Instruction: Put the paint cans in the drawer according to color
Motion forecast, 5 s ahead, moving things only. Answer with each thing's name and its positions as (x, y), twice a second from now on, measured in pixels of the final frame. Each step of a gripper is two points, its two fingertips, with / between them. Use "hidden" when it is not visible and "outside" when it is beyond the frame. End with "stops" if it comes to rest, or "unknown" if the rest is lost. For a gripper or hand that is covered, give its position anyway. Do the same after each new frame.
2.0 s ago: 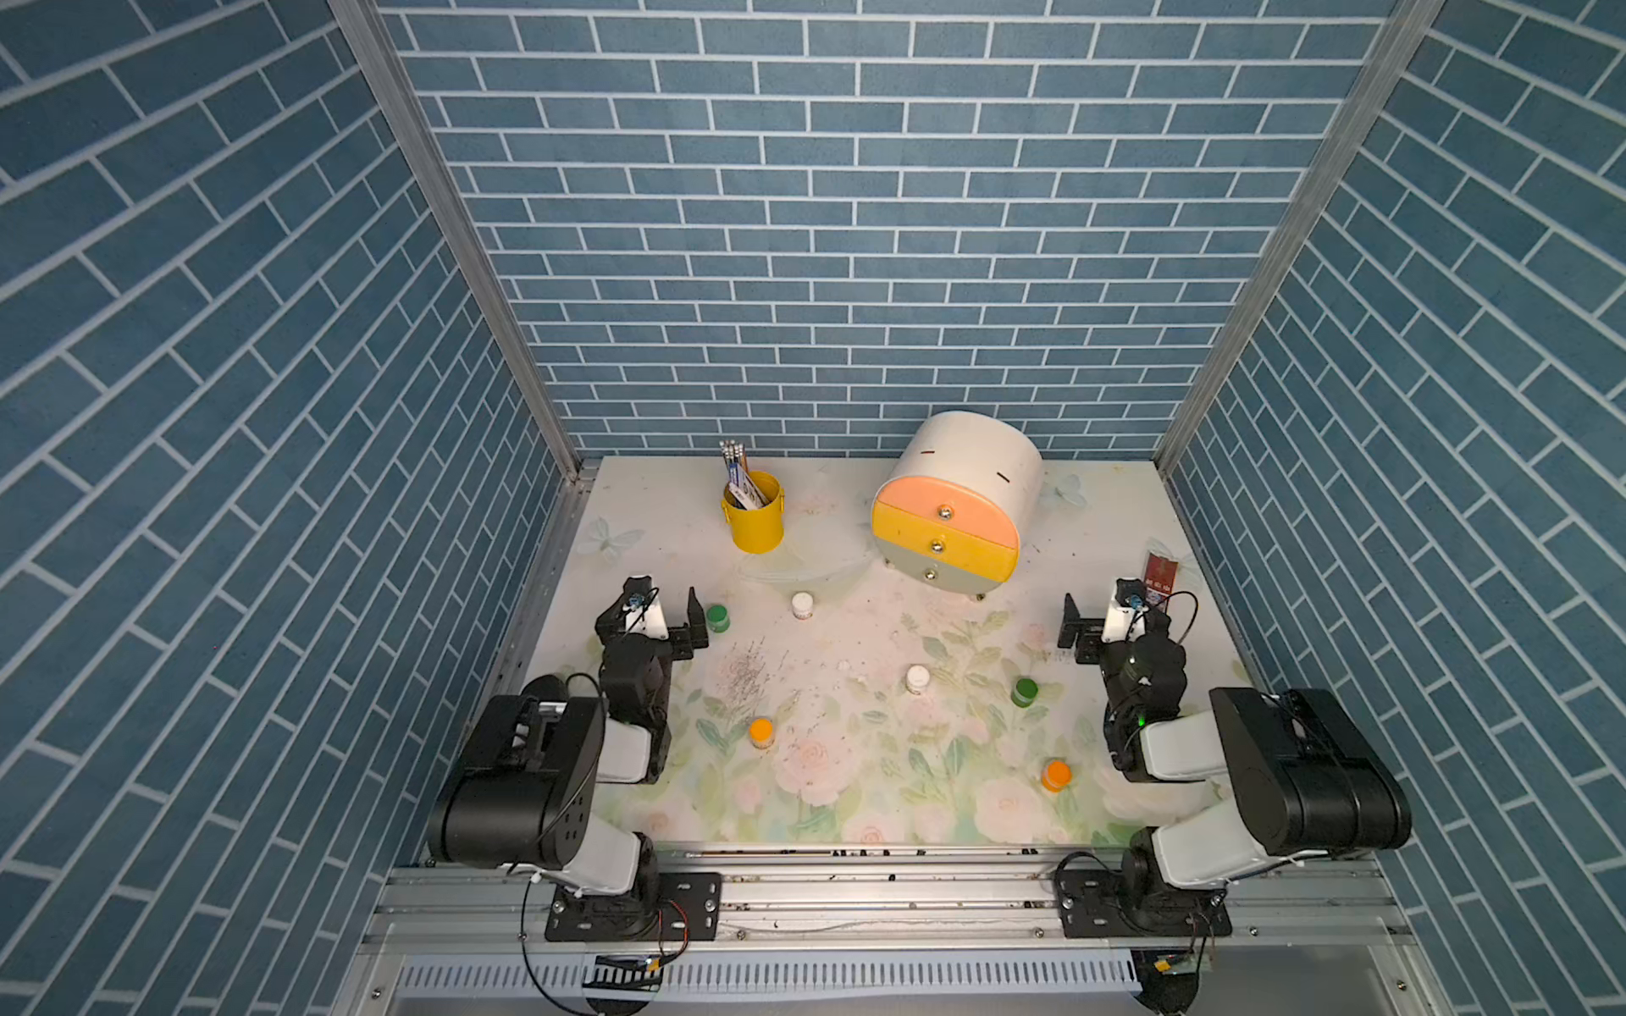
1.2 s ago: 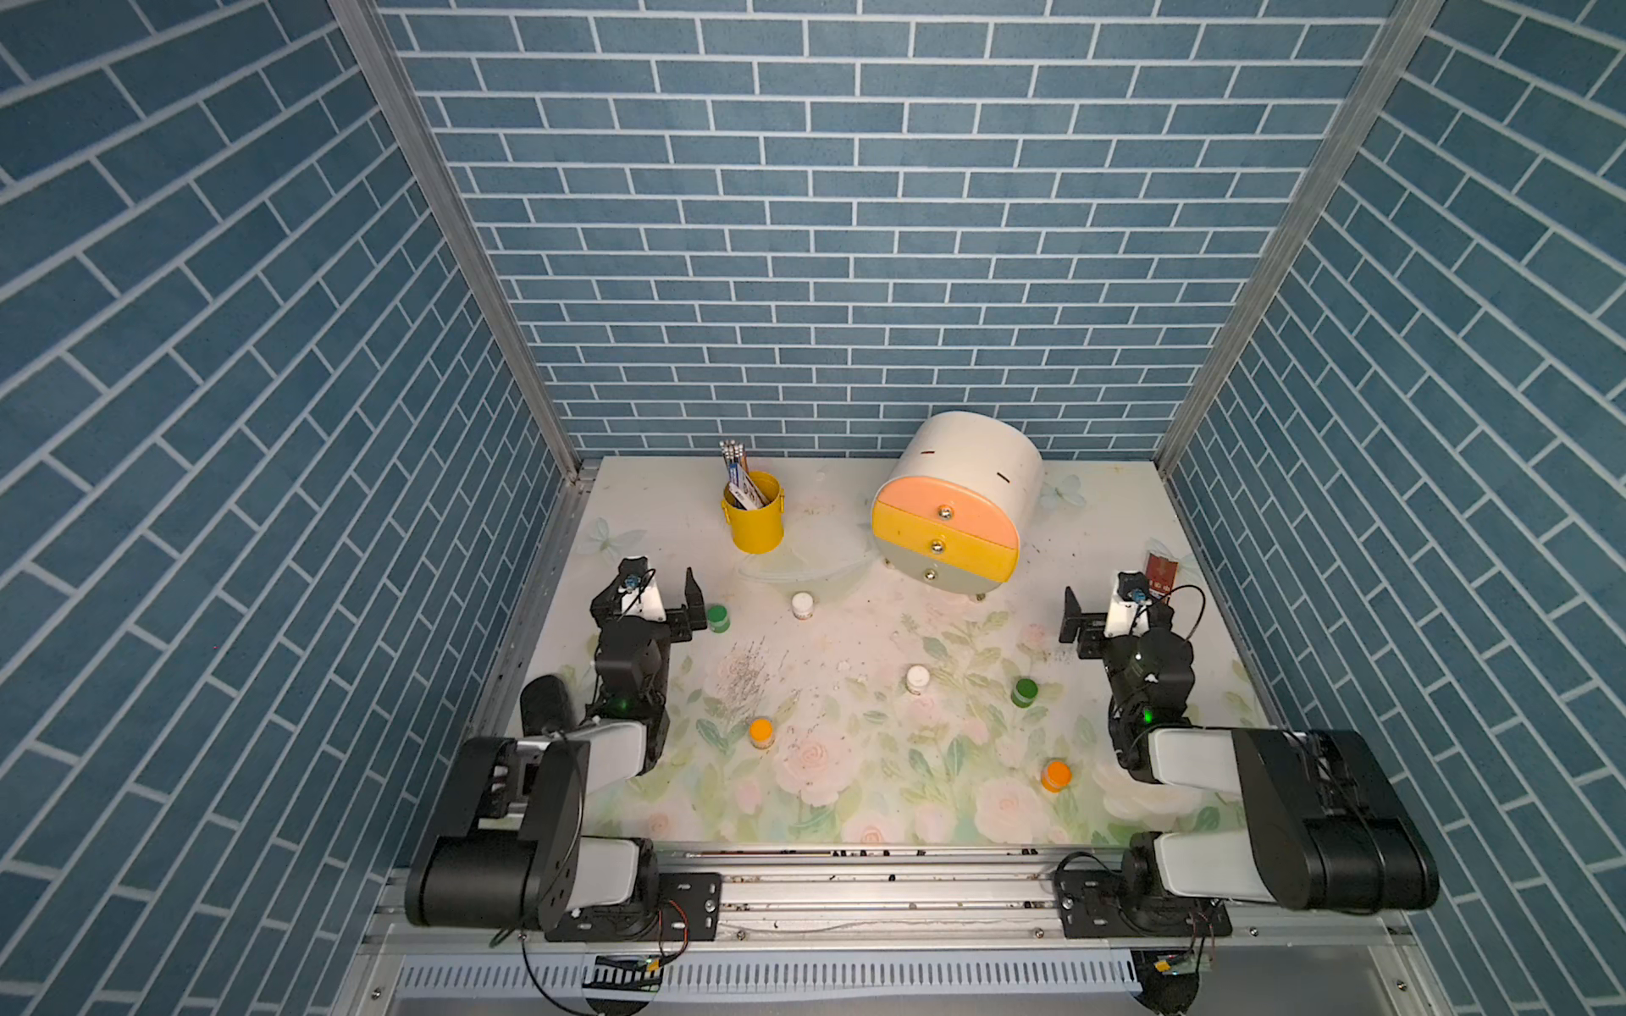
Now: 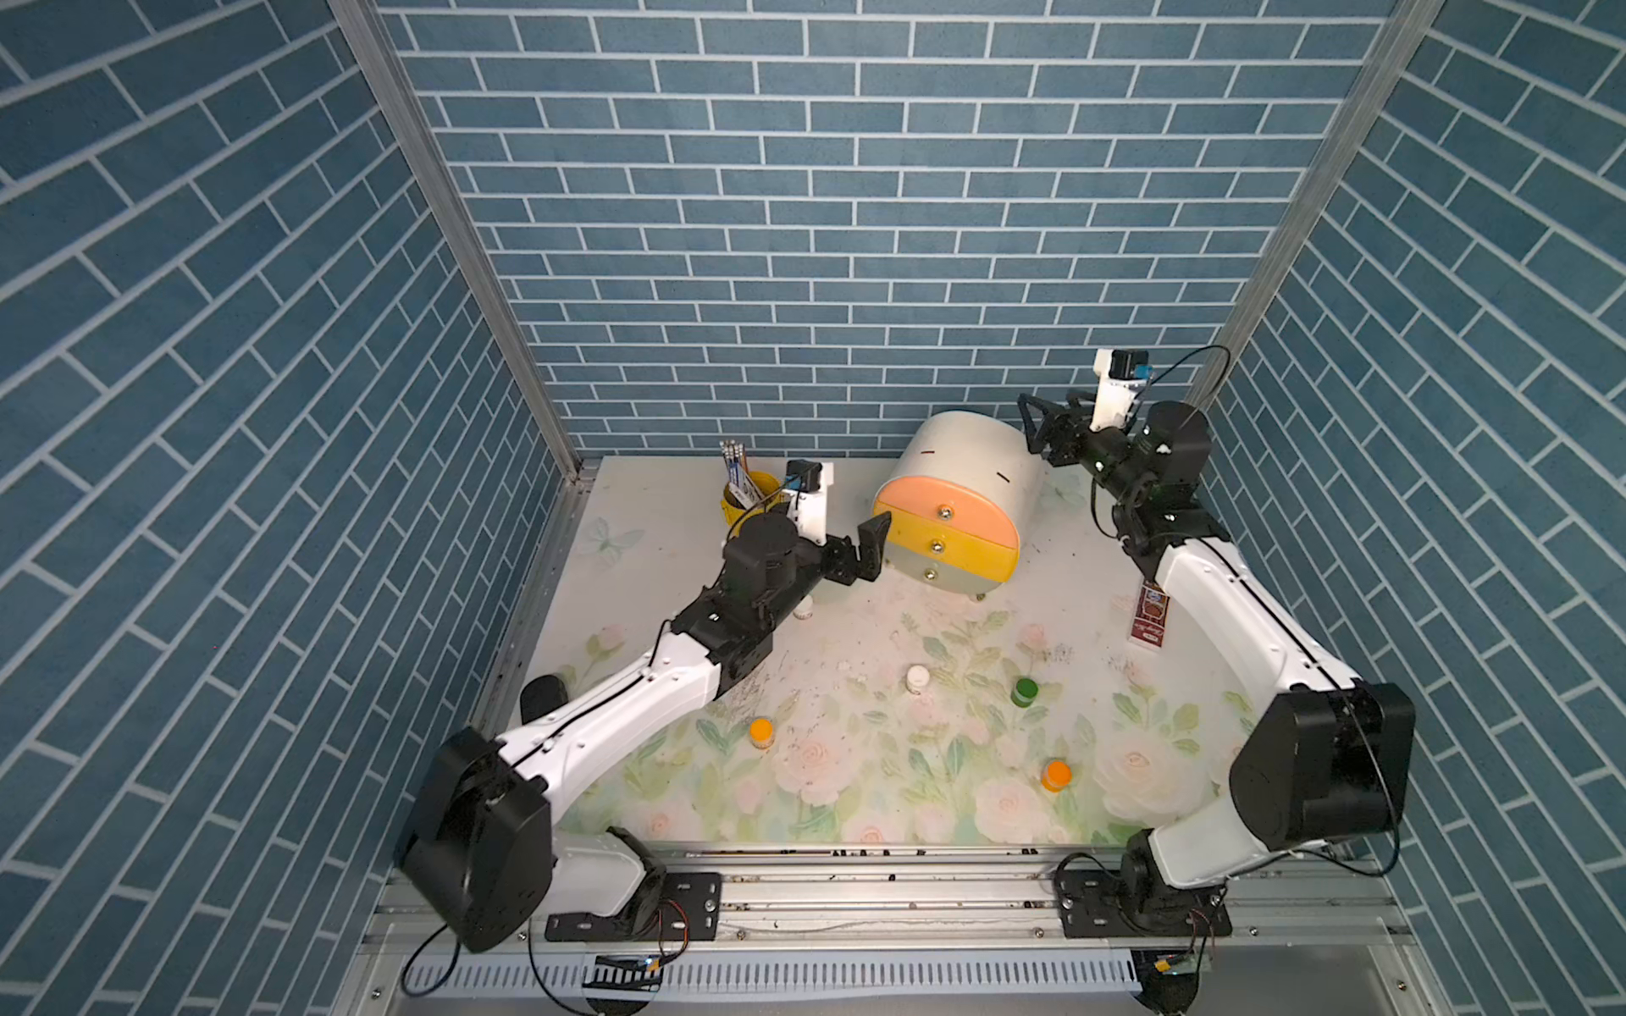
robot's left gripper: (828, 501)/(890, 517) (886, 517)/(943, 533) (910, 506)/(944, 514) (919, 511)/(951, 518) (932, 505)/(954, 510) (939, 509)/(954, 512) (940, 508)/(954, 511) (940, 506)/(954, 509) (941, 510)/(954, 513) (931, 523)/(945, 527) (919, 543)/(933, 548)
robot's right gripper: (1021, 398)/(1067, 393) (981, 407)/(1018, 398) (978, 415)/(1015, 403) (973, 420)/(1008, 409) (970, 424)/(1004, 414) (968, 426)/(1002, 415) (966, 426)/(1000, 415) (964, 430)/(998, 418) stops

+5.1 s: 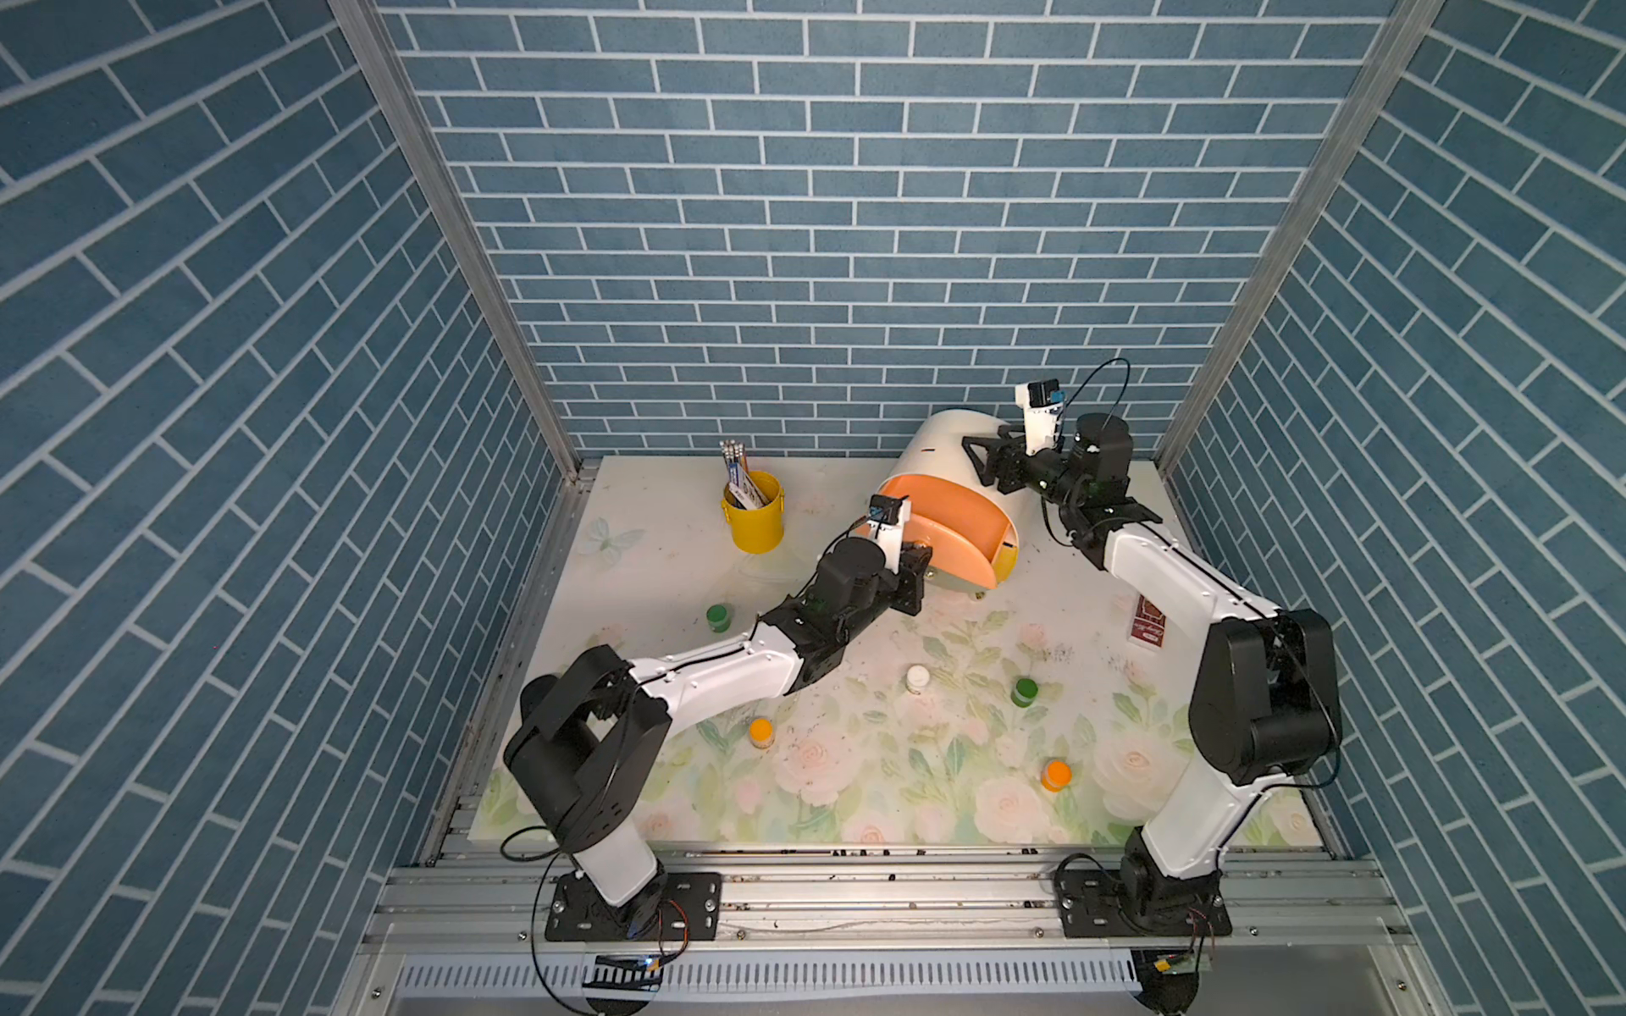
robot's left gripper: (917, 548)/(931, 552) (911, 561)/(925, 565) (909, 565)/(923, 569) (898, 564)/(928, 574) (869, 538)/(928, 558) (799, 525)/(870, 541) (781, 564)/(850, 580) (785, 573)/(853, 590) stops
robot's right gripper: (965, 440)/(1000, 430) (966, 443)/(1001, 433) (968, 445)/(1003, 435) (969, 446)/(1004, 436) (1002, 428)/(1045, 417) (1056, 481)/(1109, 478) (1024, 655)/(1066, 657) (948, 716)/(988, 713) (904, 690)/(951, 688) (903, 684)/(941, 683) (907, 677)/(942, 678)

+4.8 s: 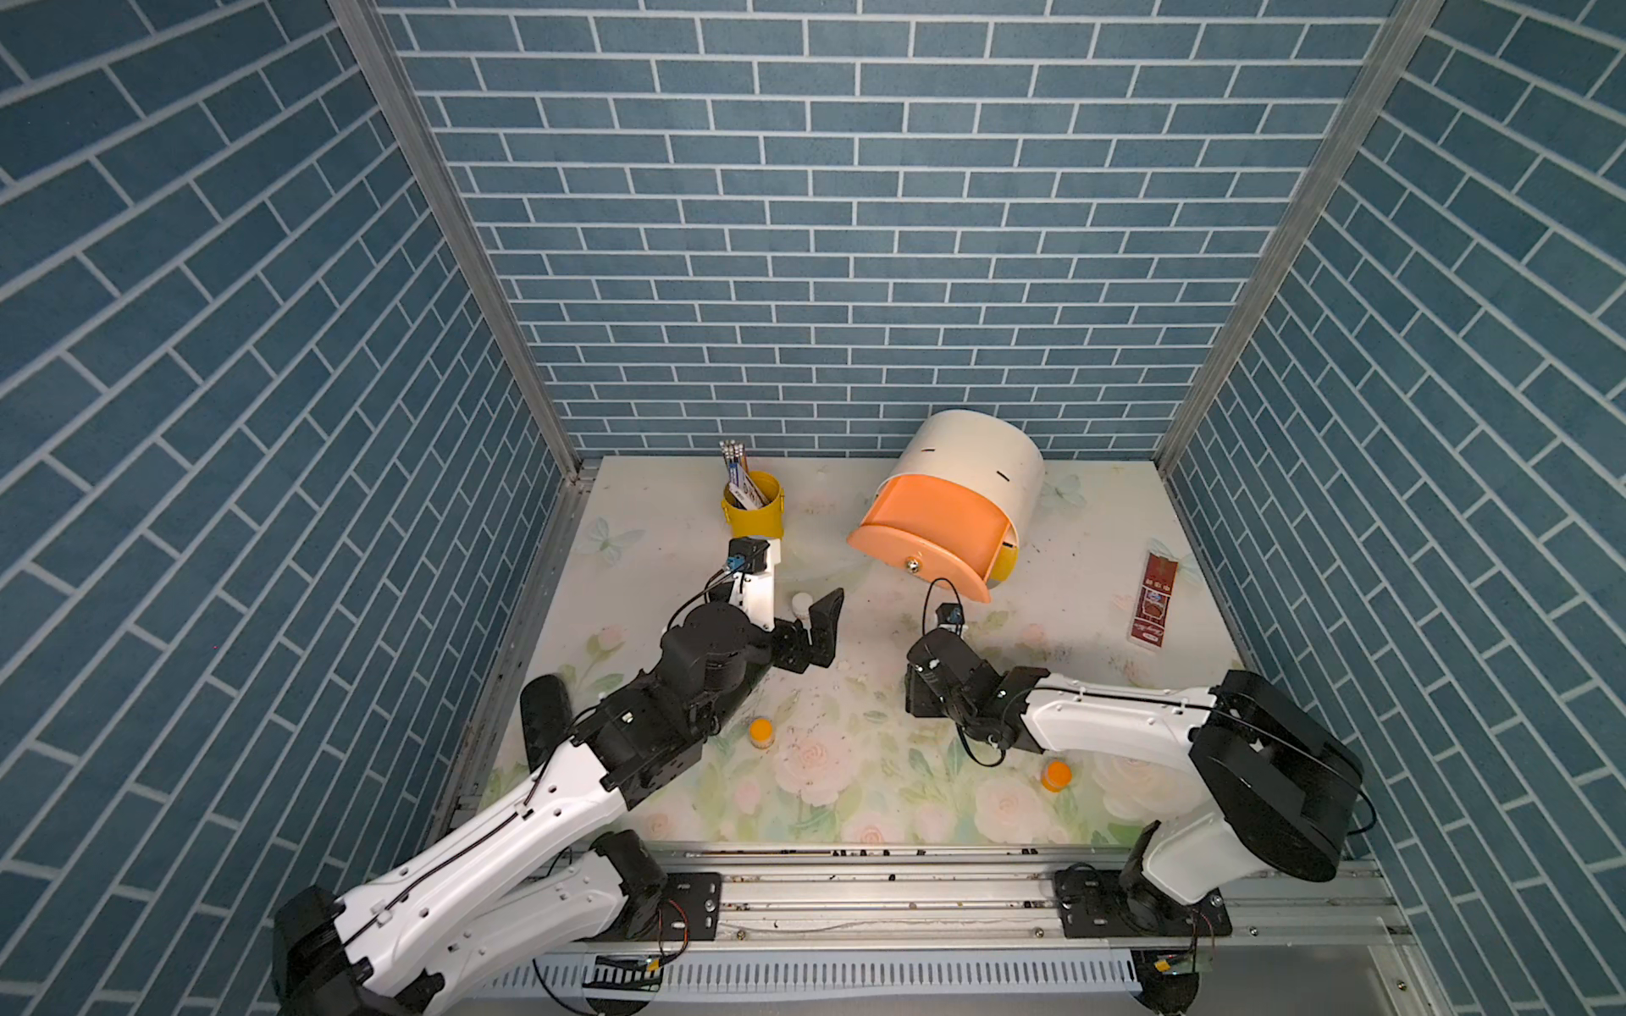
robot's right gripper: (908, 678)/(944, 679) (903, 677)/(933, 677) (903, 675)/(924, 675) (891, 695)/(911, 689) (910, 633)/(931, 625) (961, 531)/(986, 527) (964, 527)/(987, 523) (955, 531)/(978, 527) (947, 525)/(980, 520) (957, 499)/(992, 494) (1001, 503)/(1037, 498)

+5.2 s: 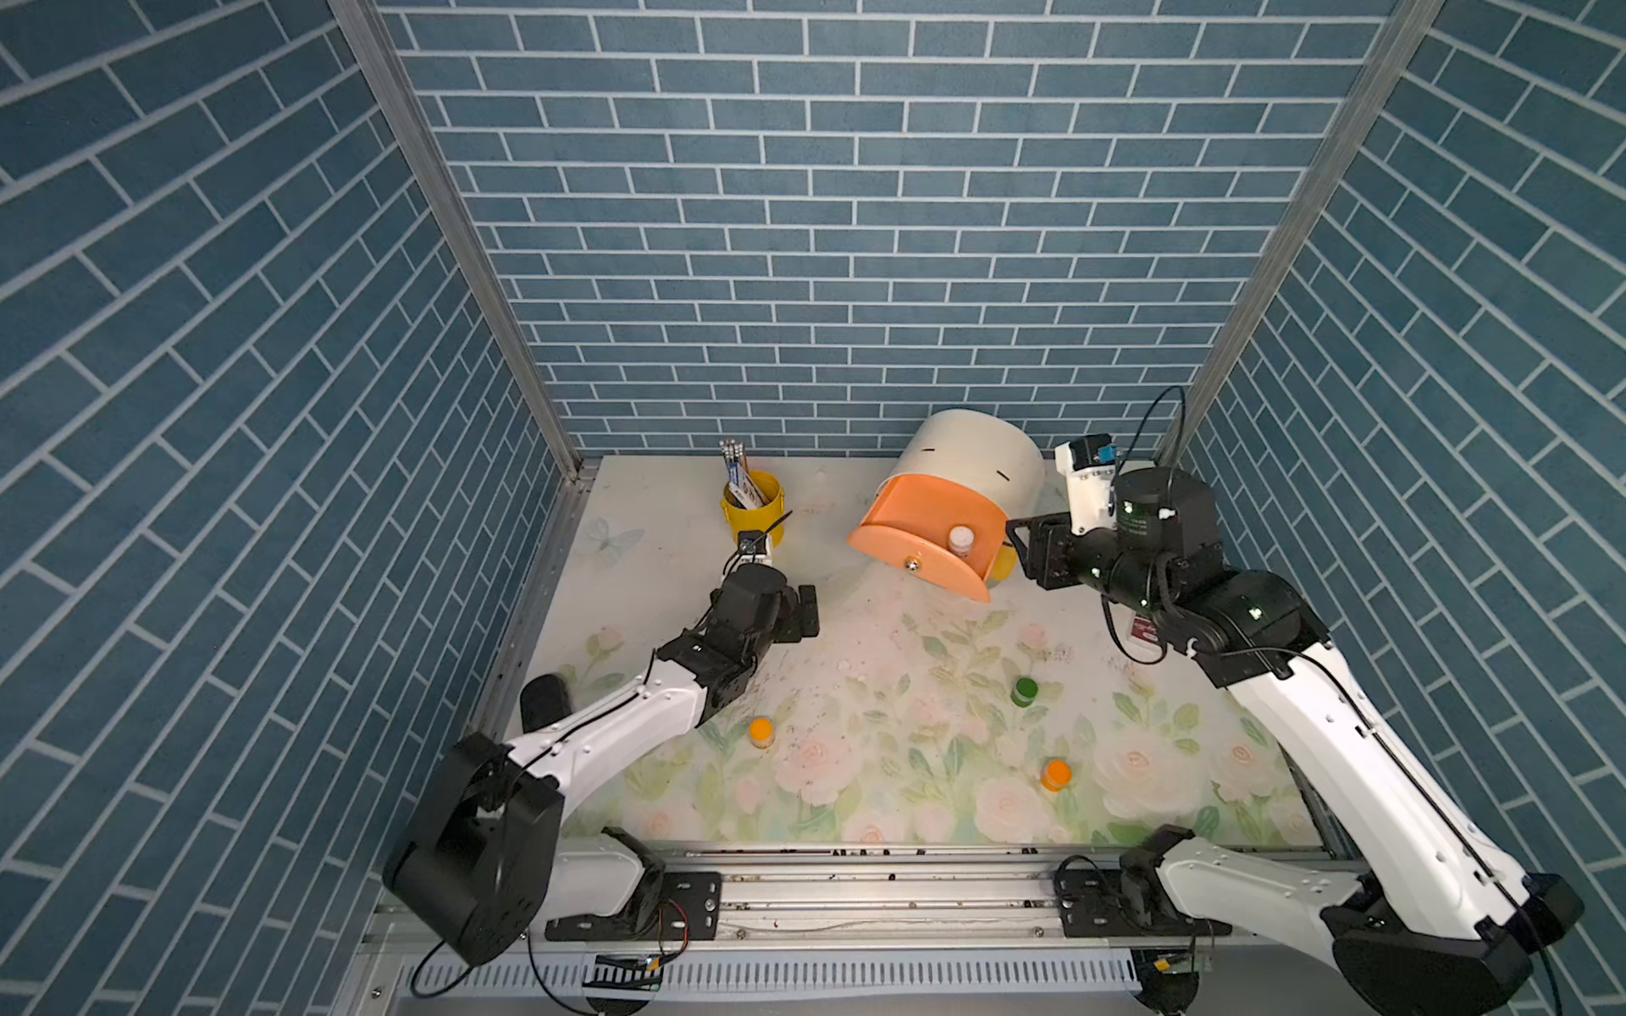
robot's left gripper: (752, 593)/(811, 591) (773, 606)/(819, 605) (779, 604)/(819, 603) (791, 596)/(818, 596) (794, 596)/(815, 595) (781, 576)/(803, 575) (757, 510)/(781, 507) (780, 460)/(806, 458) (878, 452)/(904, 455) (913, 491)/(936, 496) (911, 489)/(934, 494)
robot's right gripper: (1010, 525)/(1046, 520) (1026, 549)/(1062, 545) (1029, 548)/(1067, 545) (1029, 550)/(1068, 547) (1032, 549)/(1073, 546) (1033, 550)/(1074, 546) (1028, 564)/(1068, 560) (1034, 563)/(1074, 560) stops

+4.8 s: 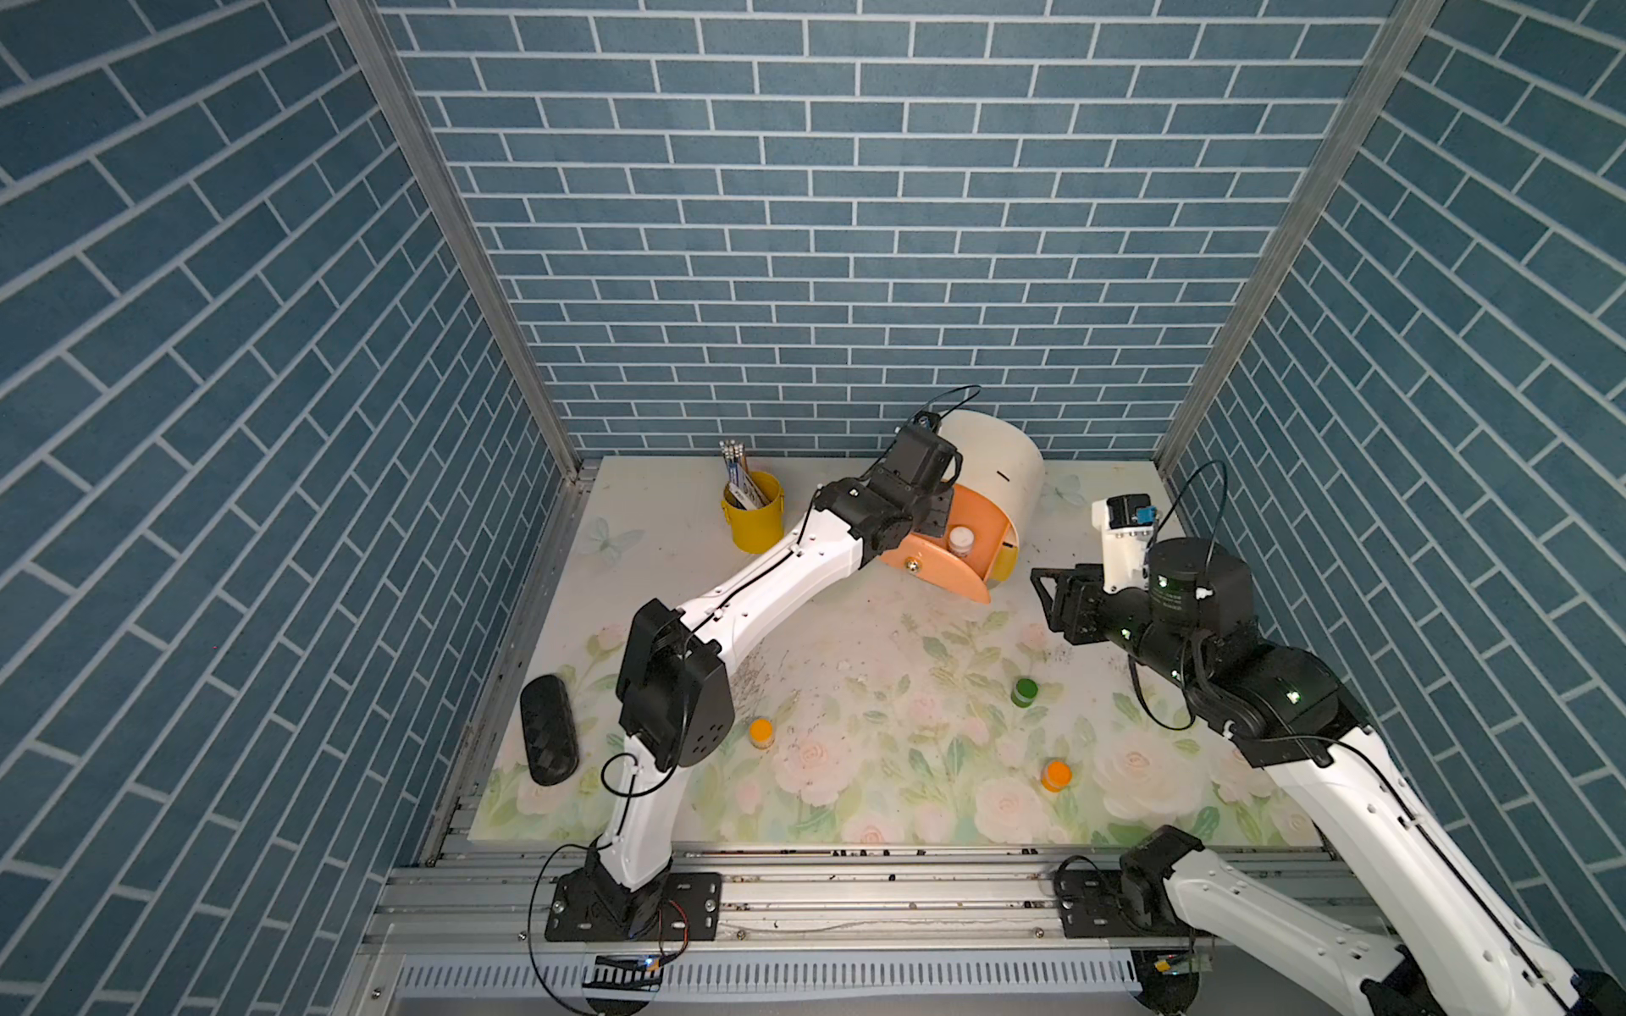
robot's left gripper: (914, 491)/(937, 497) (910, 487)/(933, 494) (903, 483)/(939, 493) (857, 484)/(906, 494) (847, 538)/(896, 555) (853, 571)/(901, 590) (881, 584)/(913, 597) (894, 575)/(922, 586) (906, 568)/(928, 577) (911, 565)/(925, 570) (915, 552)/(929, 557)
robot's right gripper: (1035, 572)/(1078, 569) (1036, 572)/(1078, 569) (1035, 571)/(1078, 568) (1032, 534)/(1074, 534) (1030, 472)/(1067, 475) (997, 420)/(1031, 417) (984, 431)/(1014, 426) (981, 435)/(1011, 429) (974, 443)/(1005, 437) stops

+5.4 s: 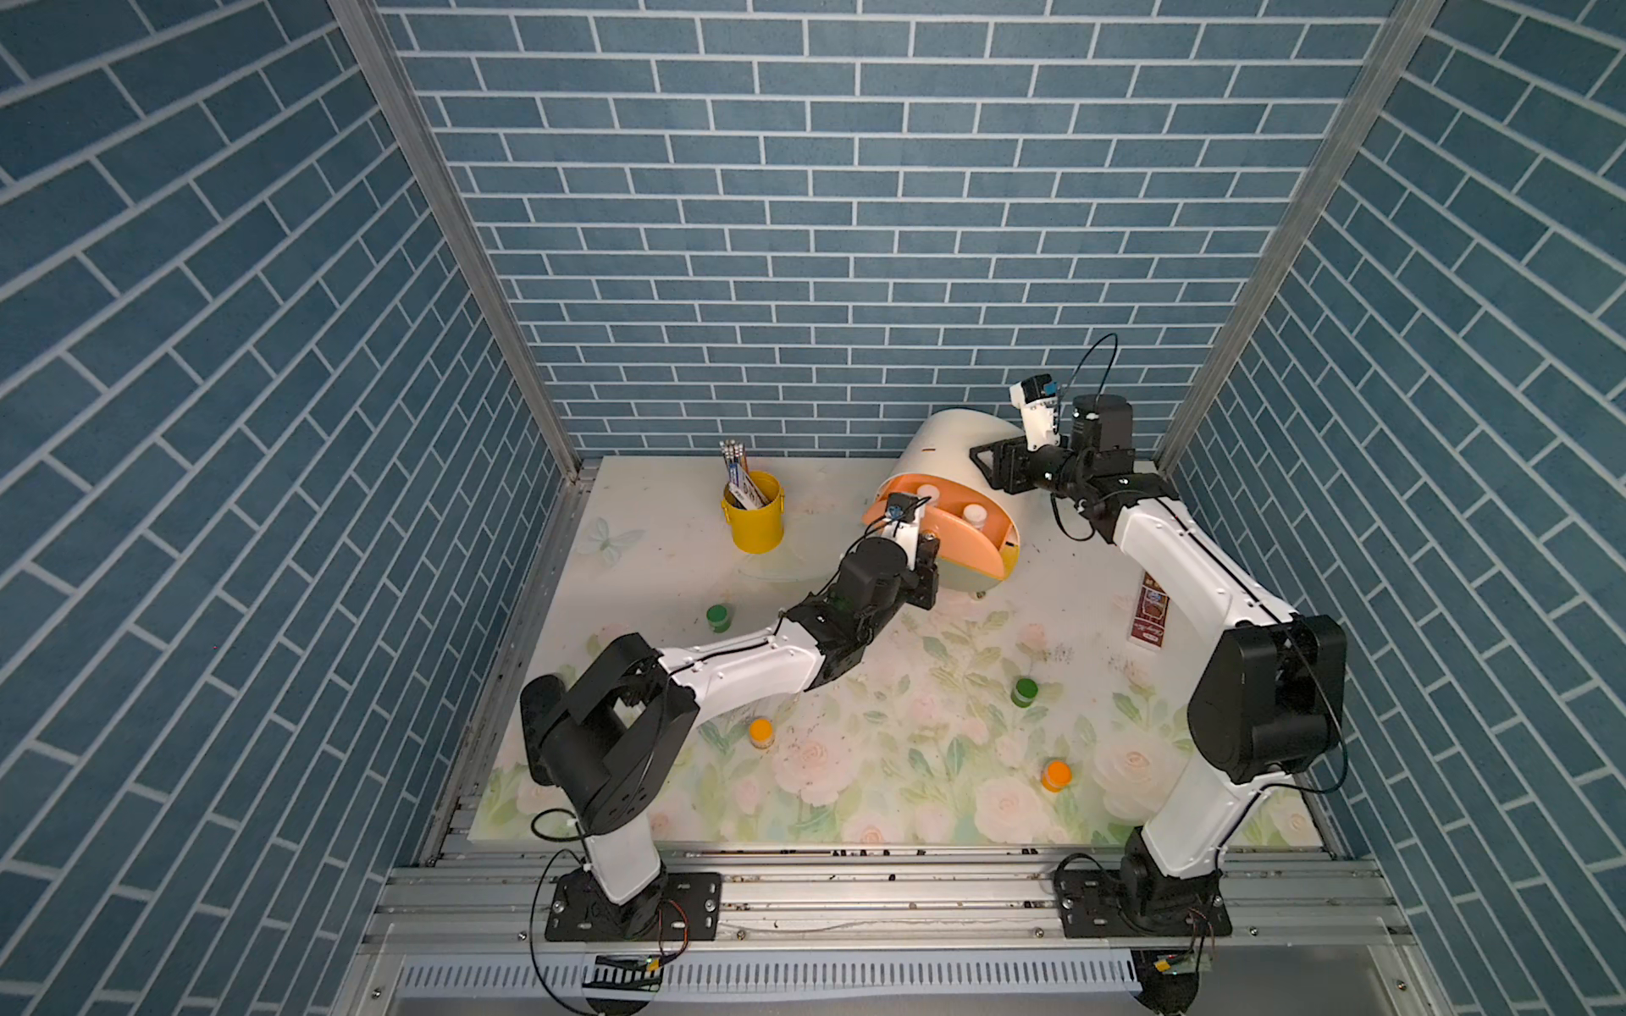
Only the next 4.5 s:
robot's left gripper: (923, 538)/(937, 543) (936, 520)/(950, 524) (939, 513)/(954, 517) (940, 509)/(961, 514) (924, 536)/(952, 543) (921, 543)/(948, 550) (927, 537)/(949, 543) (933, 539)/(946, 542) (927, 545)/(940, 549) (913, 565)/(926, 569)

